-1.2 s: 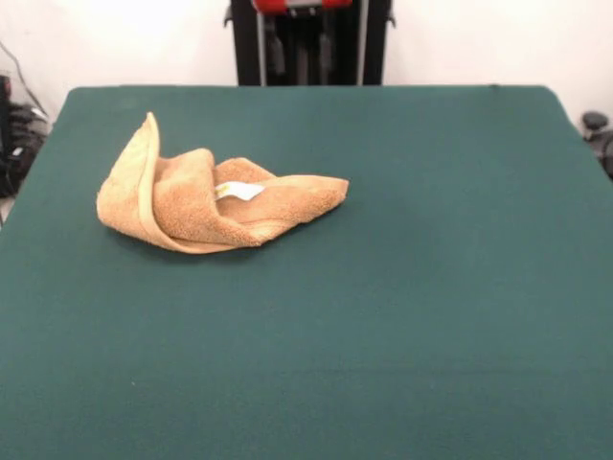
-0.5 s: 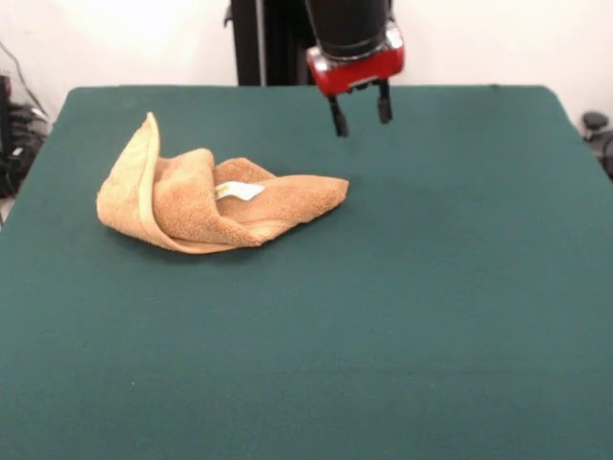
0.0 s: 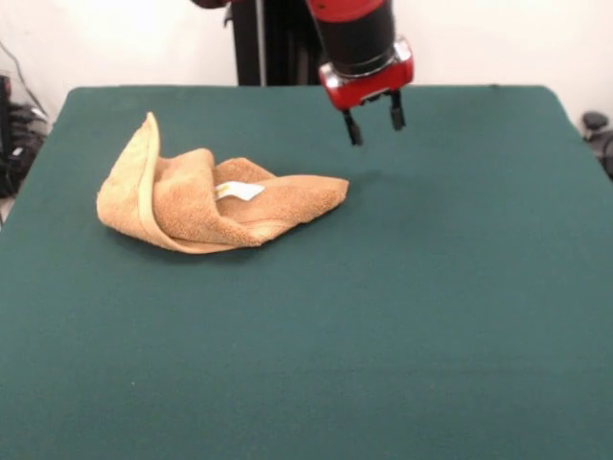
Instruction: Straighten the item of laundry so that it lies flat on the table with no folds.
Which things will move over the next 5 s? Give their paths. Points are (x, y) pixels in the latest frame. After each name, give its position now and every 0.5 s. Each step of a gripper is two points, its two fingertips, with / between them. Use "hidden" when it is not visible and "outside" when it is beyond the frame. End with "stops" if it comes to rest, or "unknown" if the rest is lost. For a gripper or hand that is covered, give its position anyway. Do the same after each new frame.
gripper: (403, 126)/(372, 137) (380, 145)/(349, 156) (378, 159)/(344, 170) (370, 173)/(335, 182) (370, 190)/(335, 198) (418, 164)/(388, 174) (347, 146)/(312, 156) (220, 74)/(186, 79) (187, 61)/(155, 65) (215, 89)/(183, 94) (217, 128)/(182, 130)

